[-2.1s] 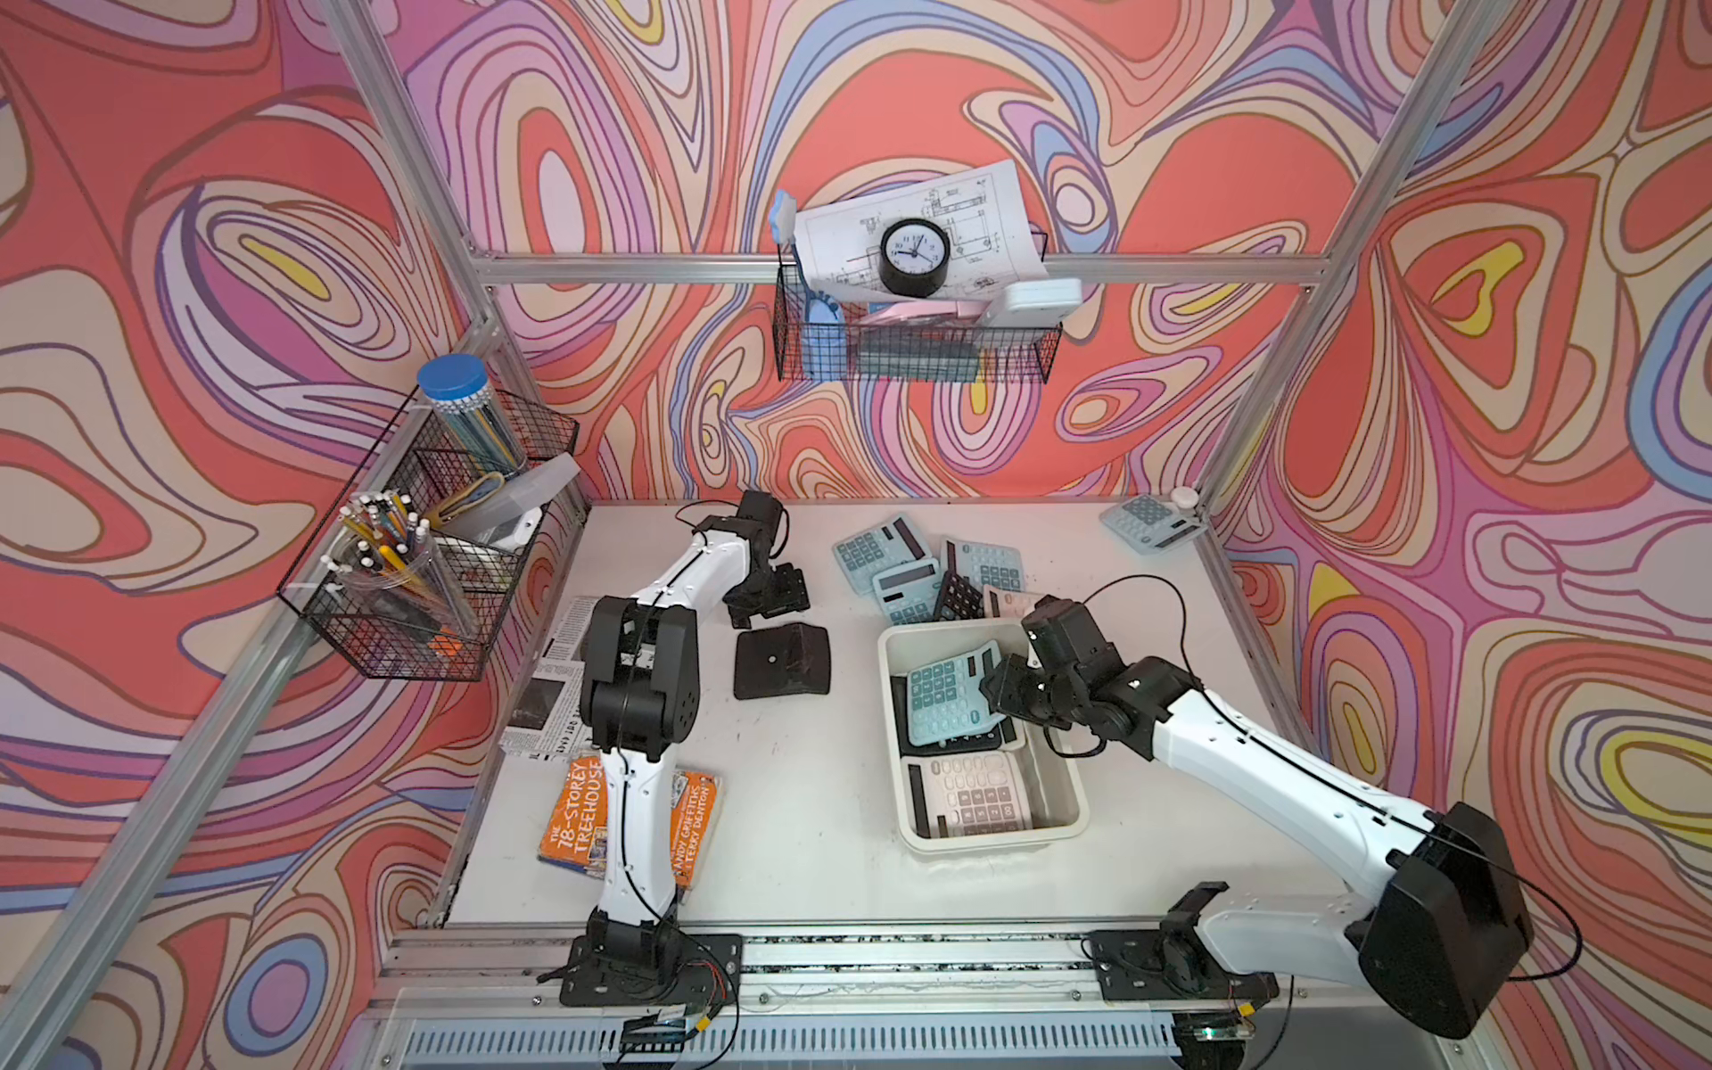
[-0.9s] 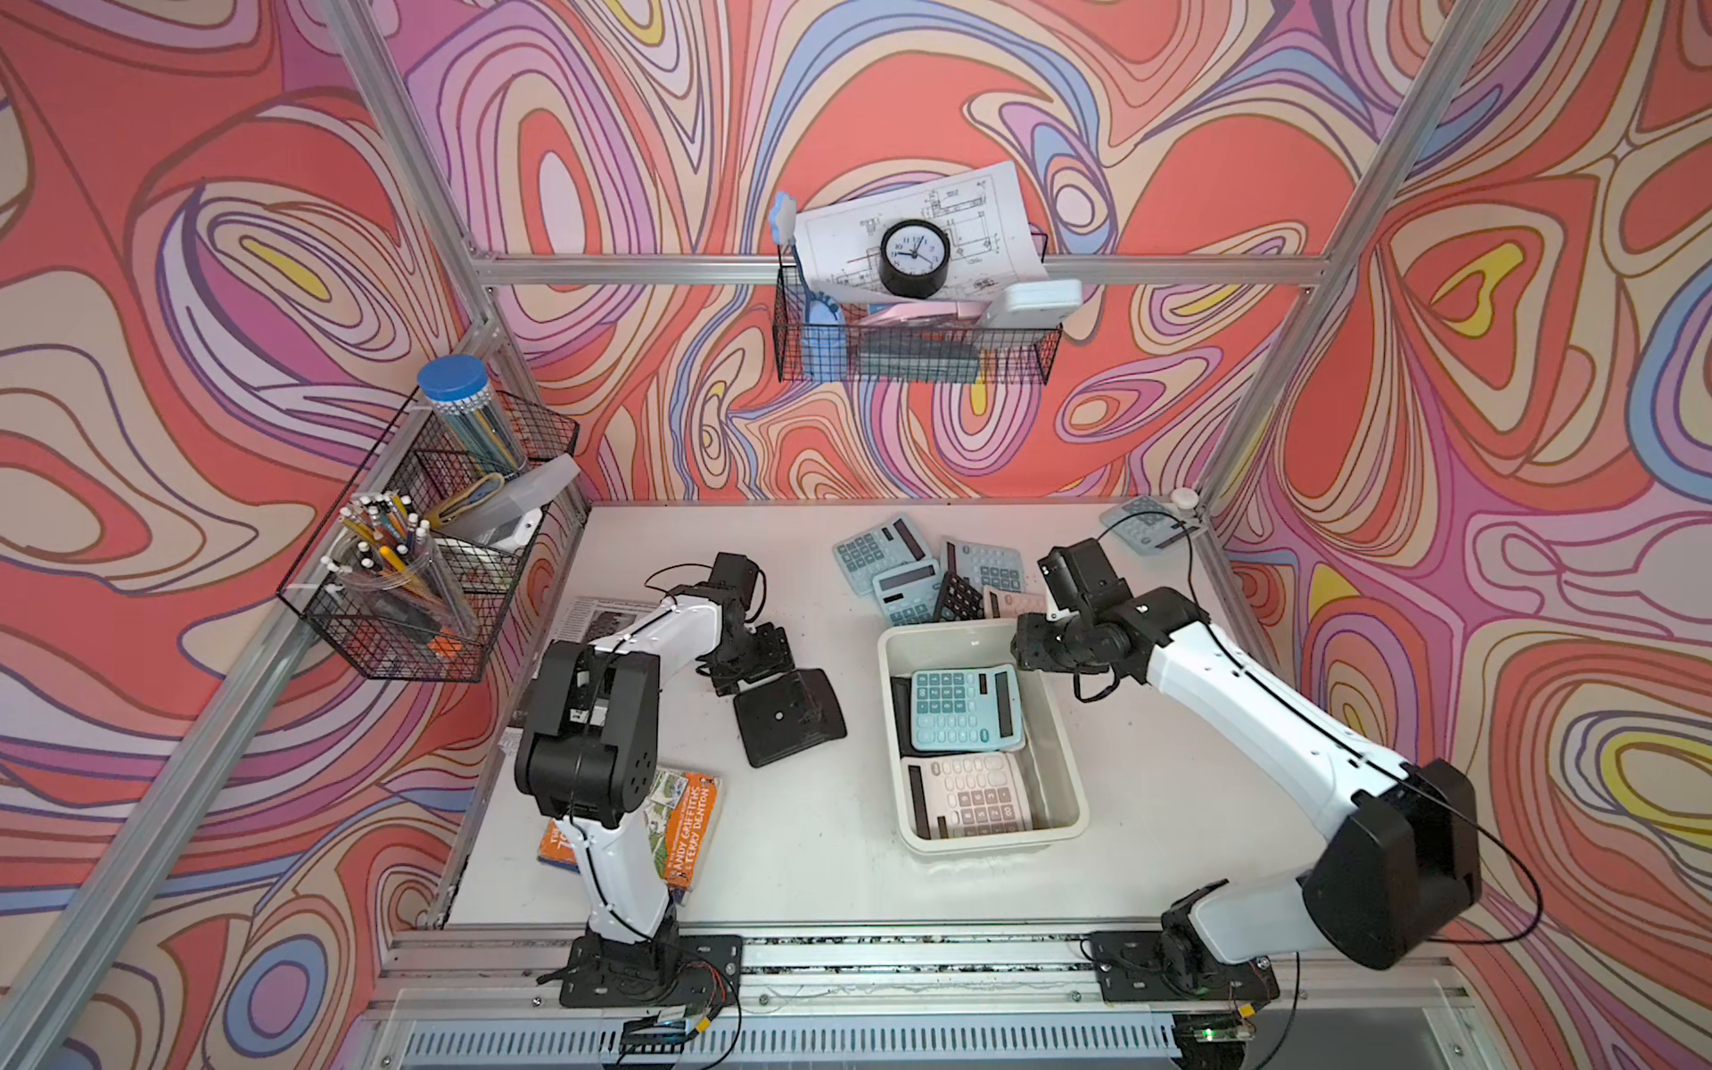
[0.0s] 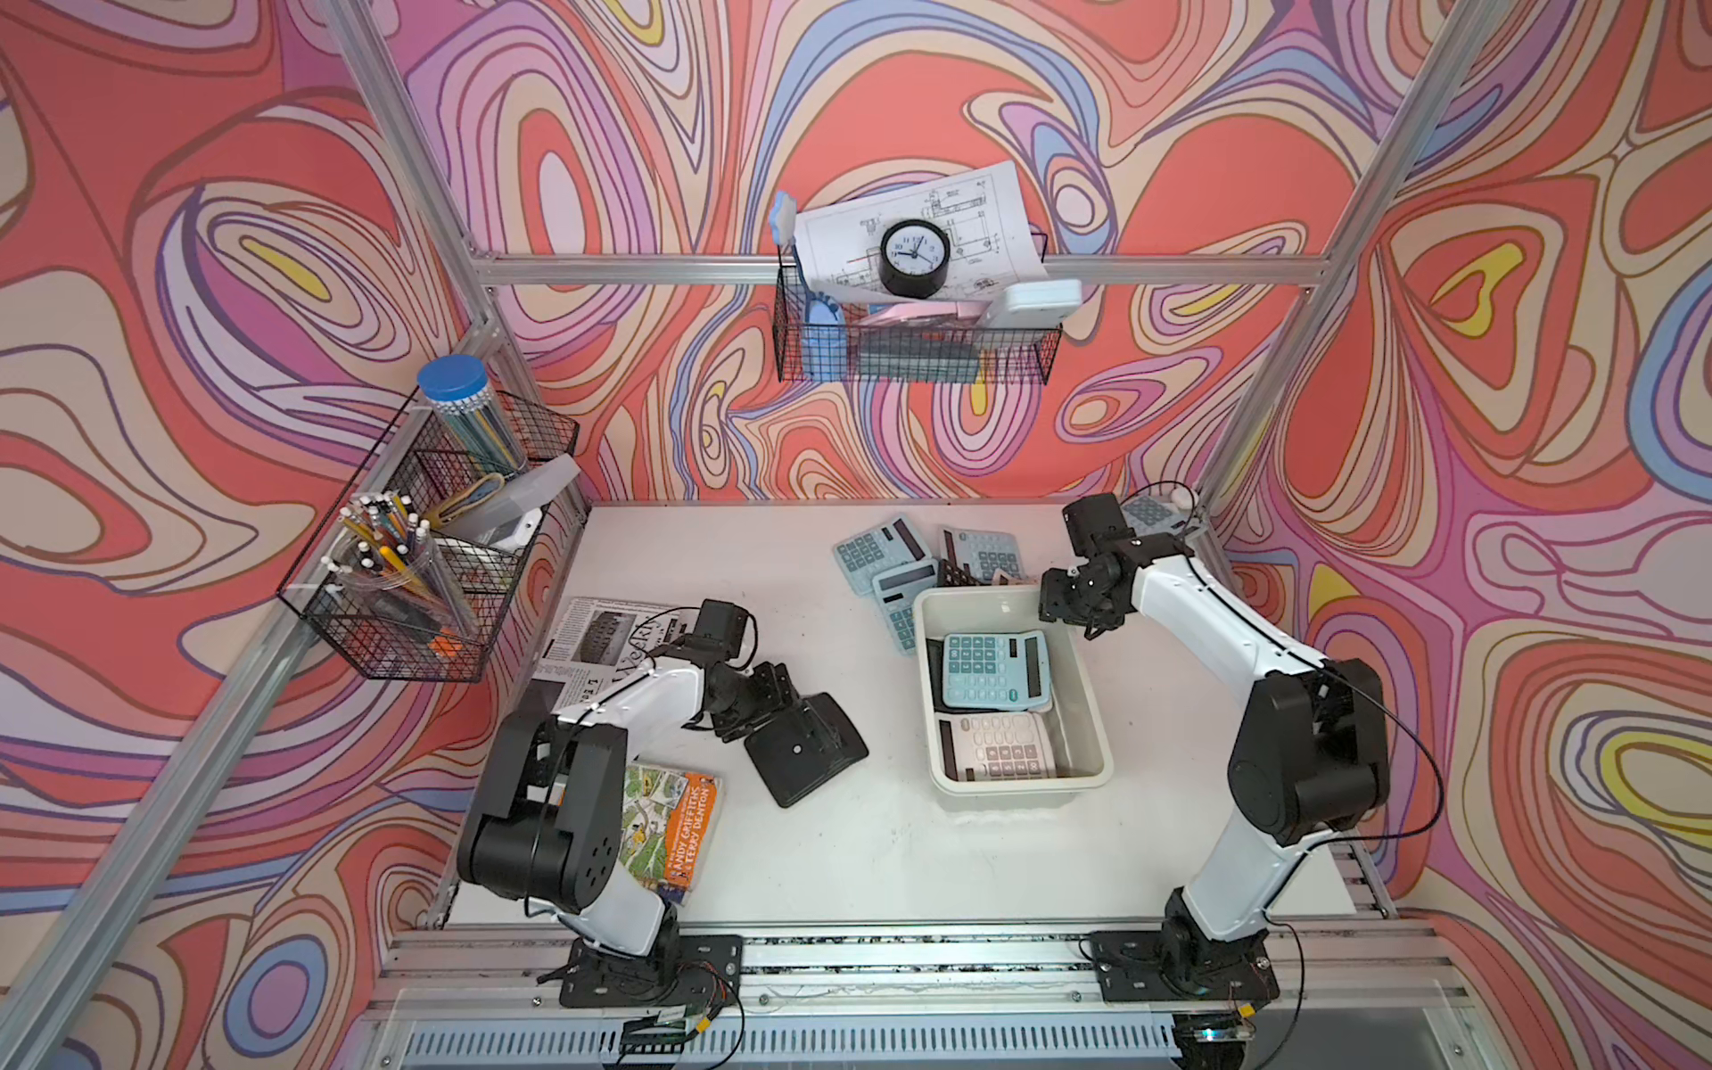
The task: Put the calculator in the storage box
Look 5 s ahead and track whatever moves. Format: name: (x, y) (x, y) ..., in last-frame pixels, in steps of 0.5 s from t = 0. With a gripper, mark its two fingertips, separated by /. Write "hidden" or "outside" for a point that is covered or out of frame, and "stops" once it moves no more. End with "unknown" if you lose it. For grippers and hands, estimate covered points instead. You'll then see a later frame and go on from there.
large black calculator: (805, 749) (805, 749) (805, 749) (805, 749) (802, 747) (786, 738) (784, 730) (781, 733) (784, 732) (786, 725) (792, 709)
robot's left gripper: (759, 724)/(801, 702) (752, 701)/(795, 676) (730, 683)/(780, 648) (739, 709)/(789, 674) (763, 701)/(810, 668) (767, 703)/(811, 671) (758, 705)/(796, 668) (745, 711)/(783, 671) (736, 714)/(777, 674) (751, 710)/(788, 673) (731, 732)/(773, 688)
robot's right gripper: (1042, 608)/(1081, 614) (972, 596)/(1018, 599) (822, 746)/(867, 727) (788, 811)/(841, 791) (775, 793)/(836, 784) (769, 758)/(825, 760) (777, 739)/(821, 745) (785, 722)/(829, 736) (780, 724)/(827, 745) (781, 717)/(807, 734) (788, 708)/(797, 714)

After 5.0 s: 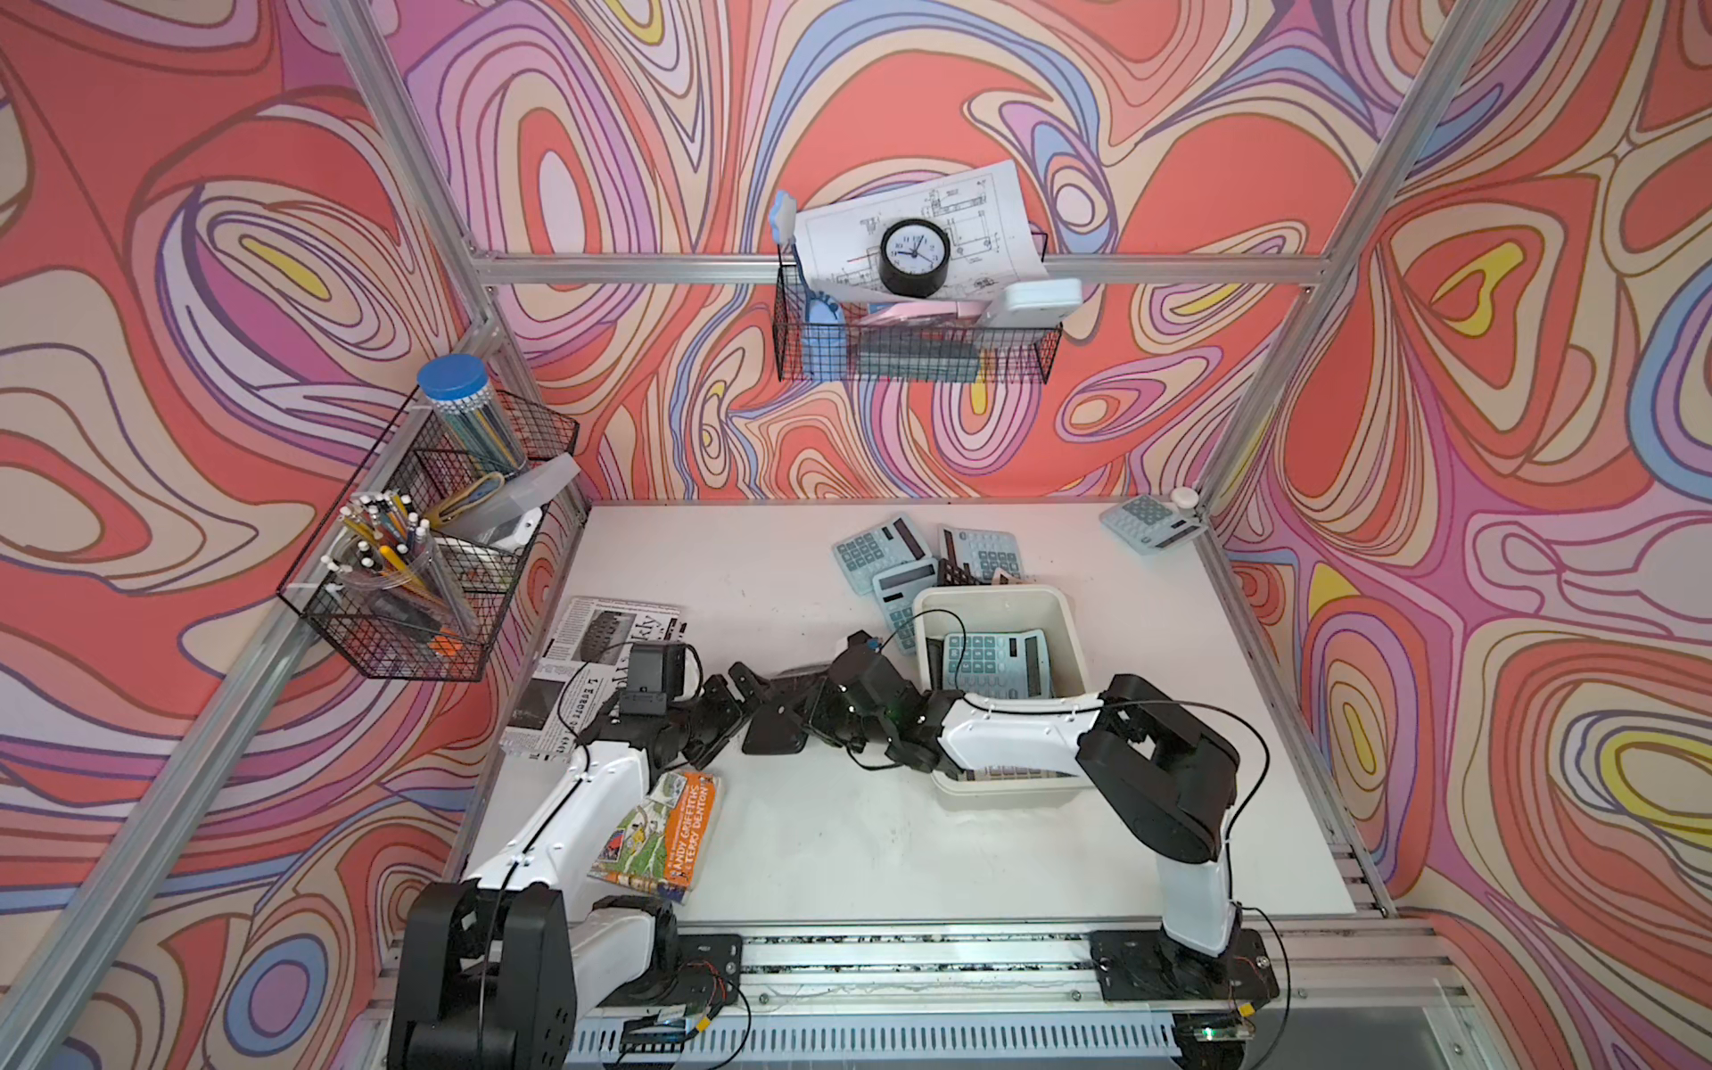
large black calculator: (792, 709) (792, 639) (848, 605) (896, 602) (893, 610) (889, 618) (885, 626) hidden (829, 653) (849, 643) (873, 634)
robot's left gripper: (731, 732)/(773, 688) (731, 695)/(788, 671) (784, 676)/(857, 696) (861, 647)/(917, 711) (900, 646)/(916, 675) (915, 651)/(916, 653) (893, 639)/(894, 641) (812, 609)/(814, 610) (791, 631)/(793, 631) (806, 626)/(807, 625) (818, 620)/(819, 619)
robot's right gripper: (788, 708)/(797, 714) (789, 641)/(799, 646) (850, 600)/(860, 604) (903, 596)/(912, 601) (898, 612)/(906, 616) (898, 611)/(908, 619) (920, 588)/(949, 609) (947, 598)/(986, 618) (951, 615)/(992, 629) (938, 630)/(964, 642) (921, 637)/(934, 648)

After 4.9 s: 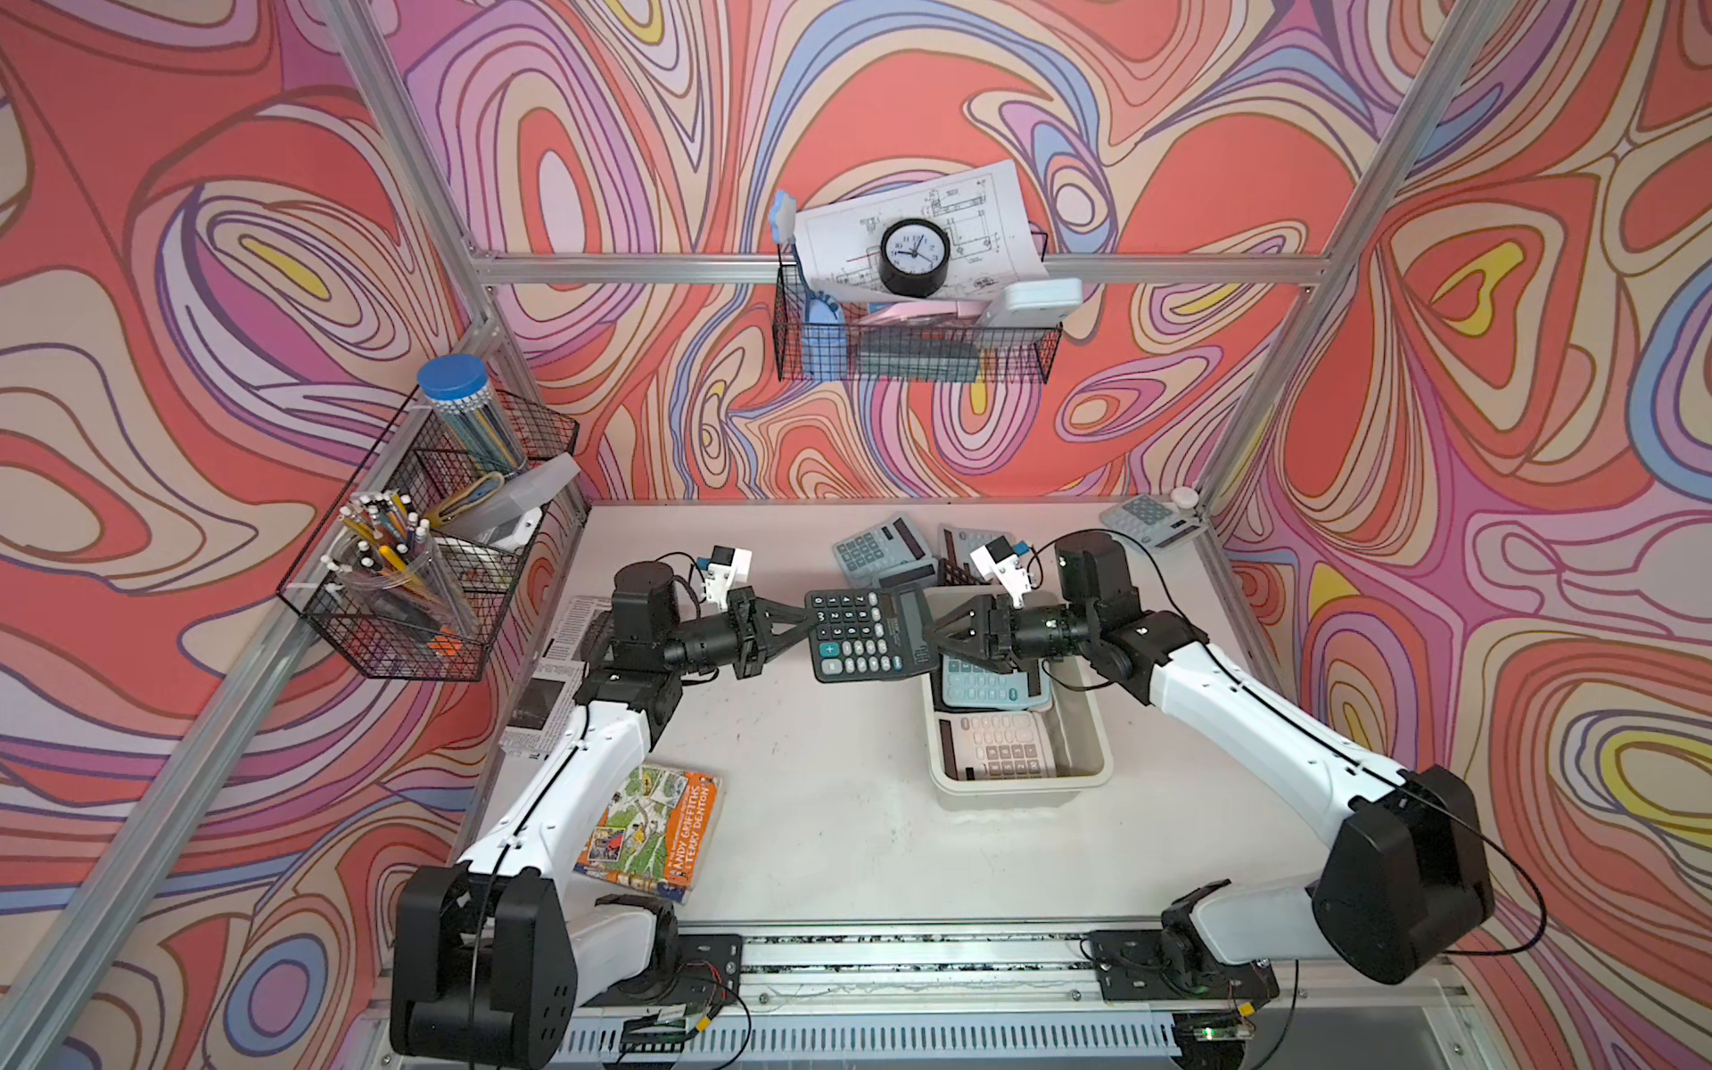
large black calculator: (869, 634) (889, 635) (908, 636) (998, 658) (1010, 719) (1011, 735) (1016, 733) stops
robot's left gripper: (817, 620)/(817, 619) (820, 620)/(820, 619) (804, 644)/(823, 607) (791, 653)/(819, 619) (790, 658)/(819, 623) (790, 661)/(819, 626) (789, 663)/(819, 628) (788, 669)/(818, 634) (803, 684)/(839, 653) (801, 685)/(845, 656) (824, 600)/(868, 588)
robot's right gripper: (924, 635)/(939, 648) (912, 649)/(915, 652) (938, 651)/(942, 653) (1037, 677)/(1044, 679) (1043, 734)/(1050, 736) (1040, 753)/(1047, 756) (1041, 746)/(1049, 750) (1077, 737)/(1102, 745) (1074, 683)/(1140, 694) (1046, 673)/(1119, 677) (1021, 684)/(1088, 689)

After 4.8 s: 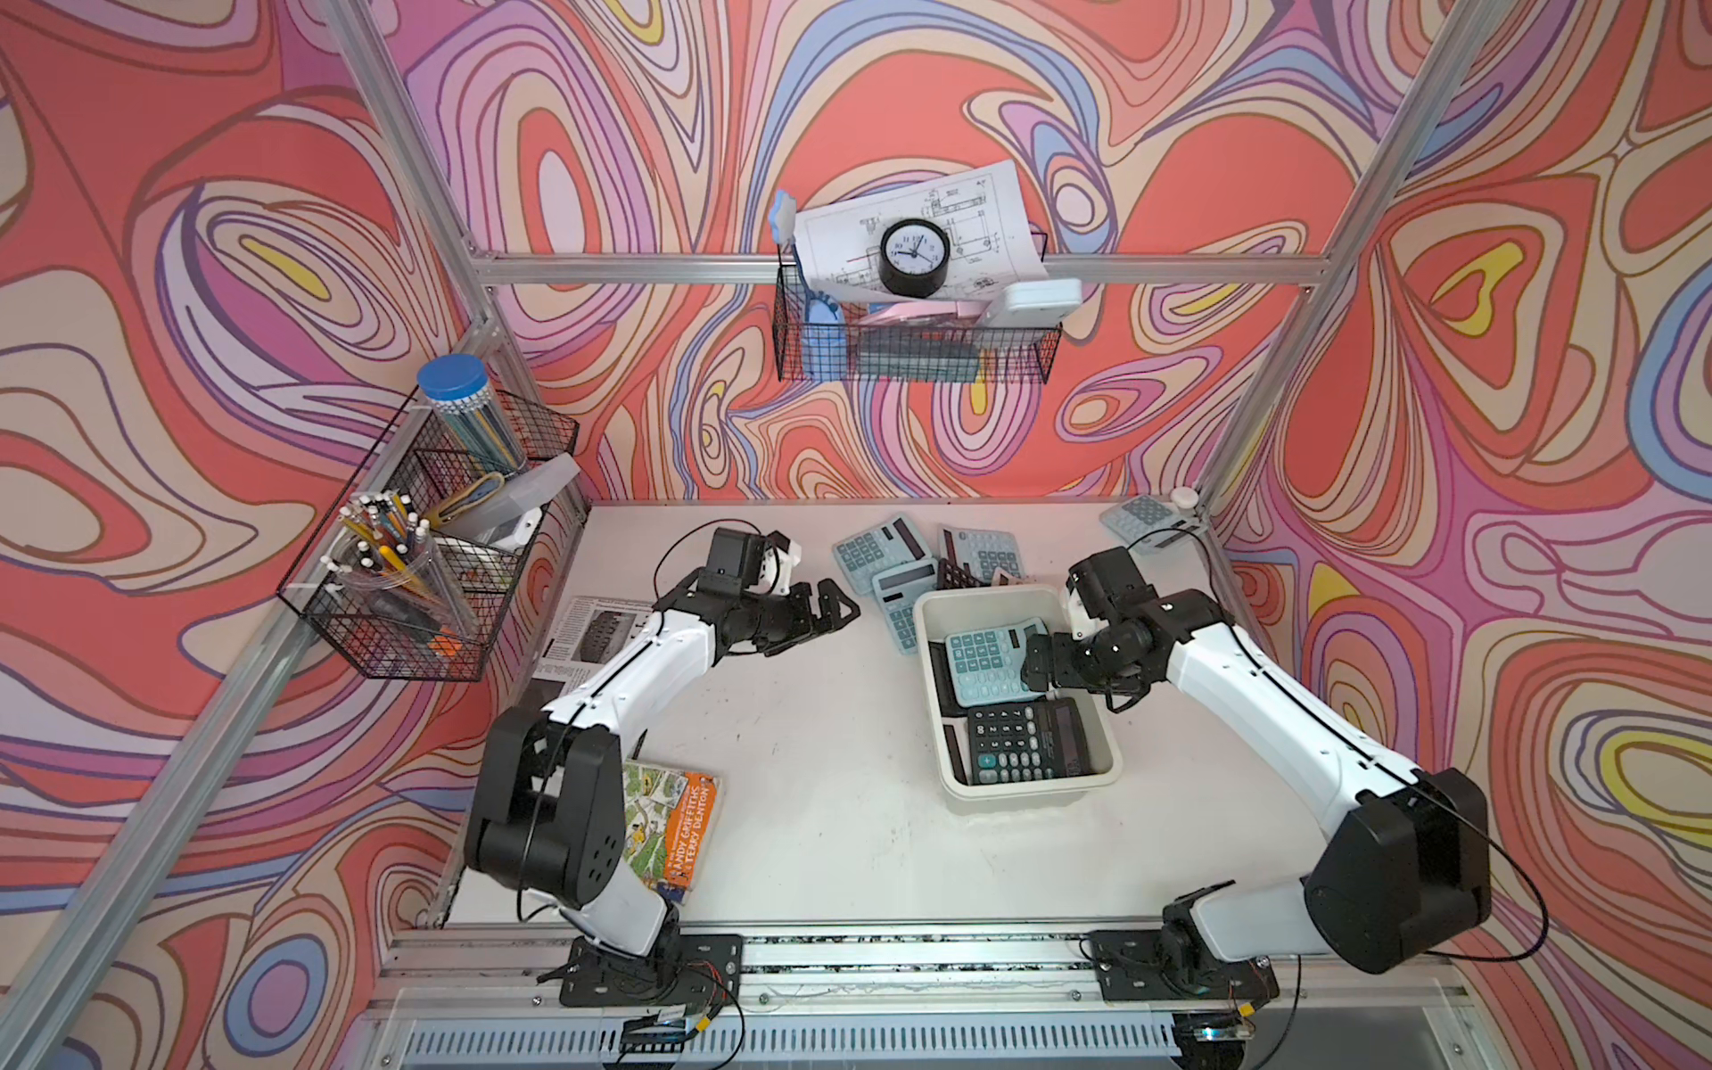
light blue calculator: (912, 602) (912, 602) (912, 602) (917, 602) (923, 602) (923, 602) (922, 598) (914, 591) (878, 601) (829, 607) (817, 615)
robot's left gripper: (812, 632)/(859, 613) (850, 591)/(888, 589) (876, 586)/(908, 589) (898, 597)/(916, 600) (892, 623)/(898, 624) (890, 569)/(919, 575) (911, 588)/(936, 594) (917, 587)/(922, 588) (863, 585)/(867, 585) (797, 568)/(802, 568) (775, 592)/(779, 591)

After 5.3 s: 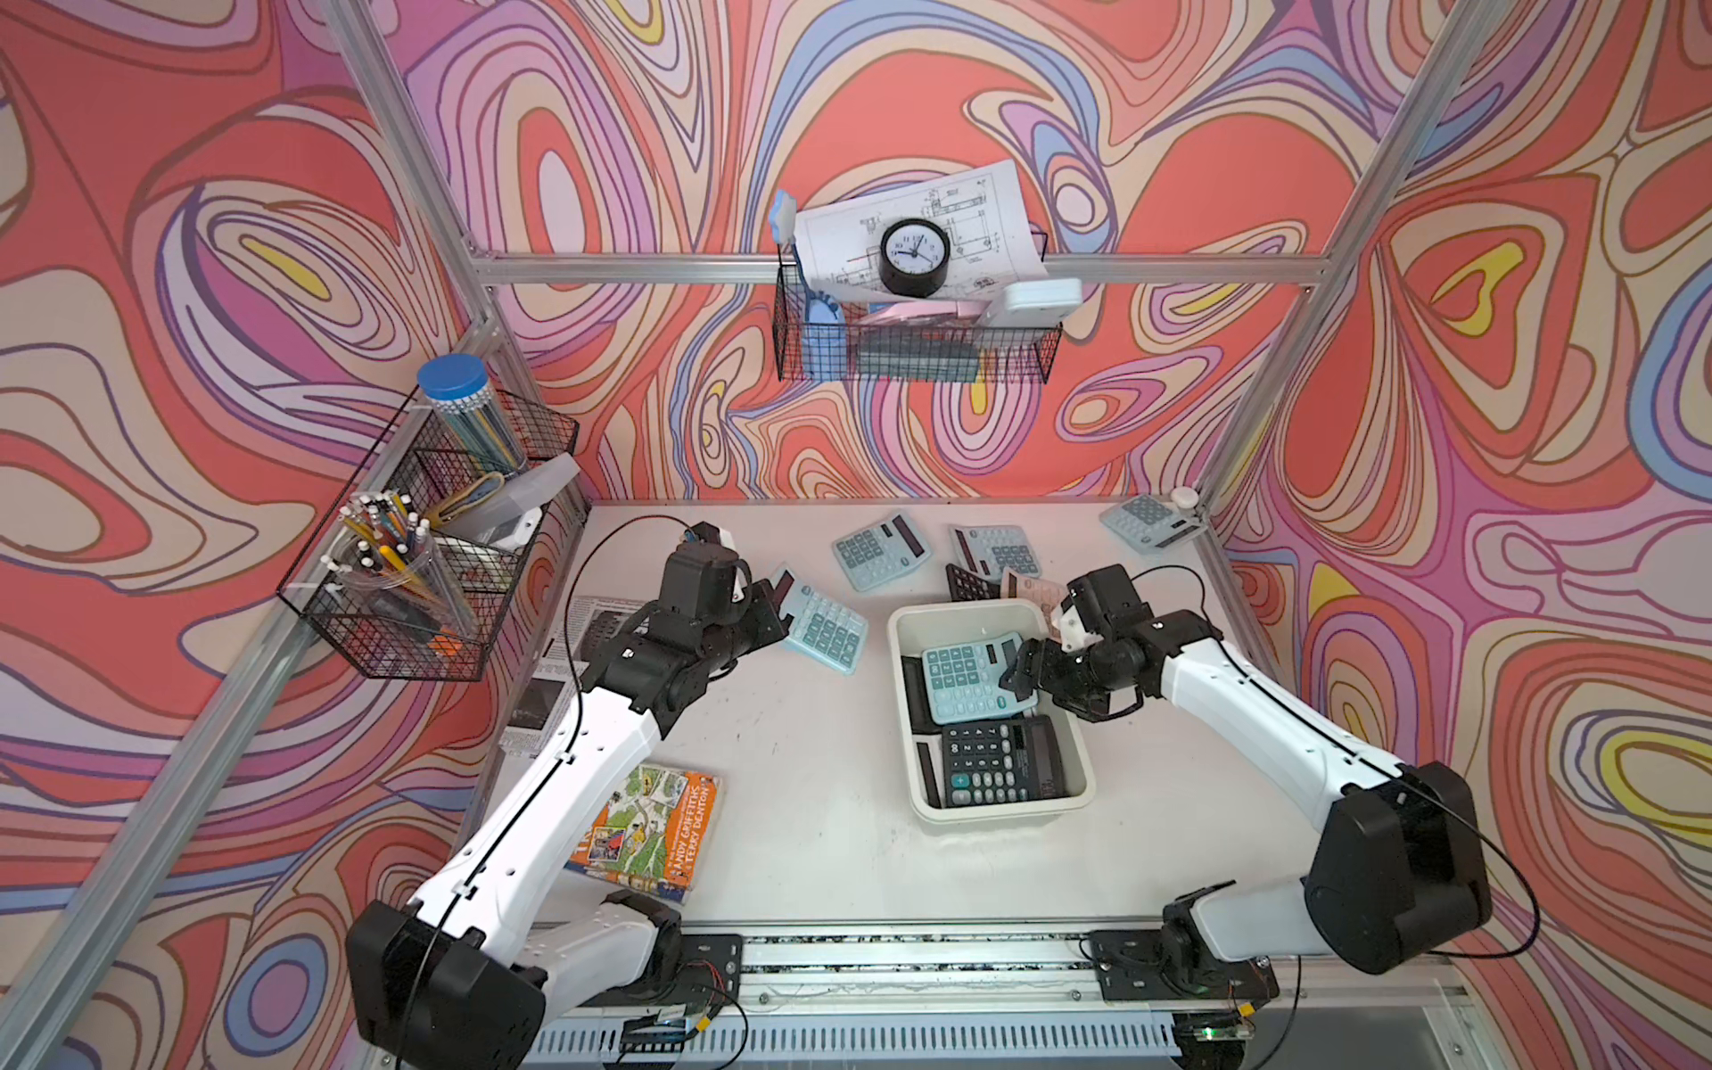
white storage box: (987, 712) (940, 715) stops
large black calculator: (1003, 760) (957, 760) stops
light blue calculator: (976, 679) (924, 680) stops
light blue calculator: (819, 623) (824, 621) (858, 626) (886, 631) (900, 631) (914, 631) (923, 642) (915, 661) (912, 673) (908, 685) (907, 687)
pink calculator: (979, 765) (936, 769) stops
robot's left gripper: (774, 605)/(778, 604) (772, 612)/(776, 610) (809, 626)/(812, 624) (841, 627)/(844, 625) (849, 633)/(858, 627) (803, 645)/(852, 618) (792, 701)/(842, 669) (808, 705)/(855, 672) stops
robot's right gripper: (1003, 684)/(1049, 704) (960, 663)/(995, 689) (962, 622)/(989, 649) (943, 633)/(951, 656) (939, 641)/(940, 646) (950, 635)/(954, 639) (957, 646)/(964, 648) (936, 648)/(942, 650) (945, 664)/(951, 666) (935, 650)/(959, 654) (930, 651)/(954, 651)

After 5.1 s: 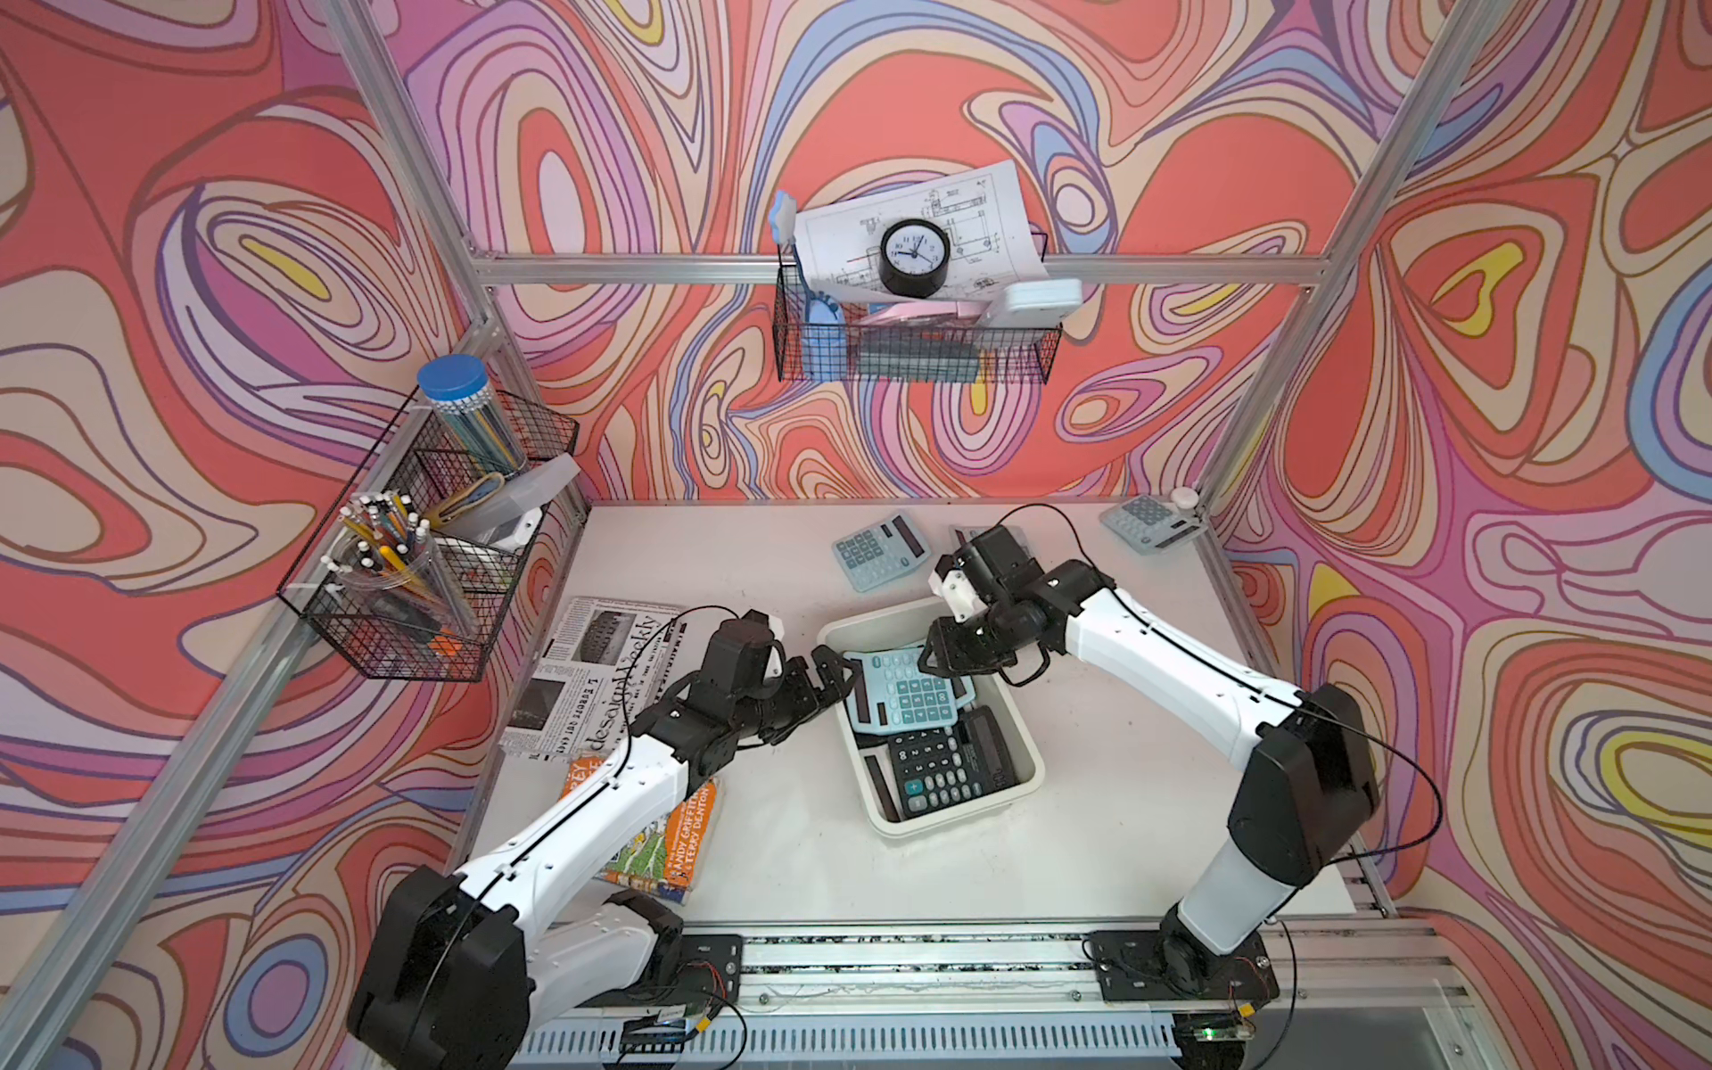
white storage box: (928, 717) (928, 717) (928, 717) (925, 717) (902, 715) (872, 712) stops
large black calculator: (950, 762) (950, 762) (950, 762) (946, 763) (921, 763) (885, 760) stops
light blue calculator: (912, 685) (912, 685) (912, 685) (908, 686) (885, 687) (859, 685) stops
light blue calculator: (907, 687) (905, 687) (904, 687) (903, 680) (884, 680) (859, 677) stops
pink calculator: (928, 773) (928, 773) (928, 773) (925, 774) (900, 773) (864, 768) stops
robot's left gripper: (812, 704)/(858, 671) (809, 690)/(849, 656) (813, 681)/(851, 648) (811, 700)/(849, 667) (819, 696)/(857, 659) (770, 665)/(812, 627) (799, 597)/(854, 572) (888, 558)/(943, 543) (983, 561)/(1023, 555) (997, 589)/(1033, 589) (1004, 600)/(1034, 599)
robot's right gripper: (922, 666)/(944, 664) (878, 686)/(892, 684) (889, 655)/(908, 651) (974, 675)/(1018, 676) (933, 690)/(967, 698) (920, 671)/(954, 683) (1005, 627)/(1060, 651) (1041, 642)/(1097, 672) (1081, 646)/(1135, 686) (1101, 649)/(1156, 693) (1102, 653)/(1156, 698)

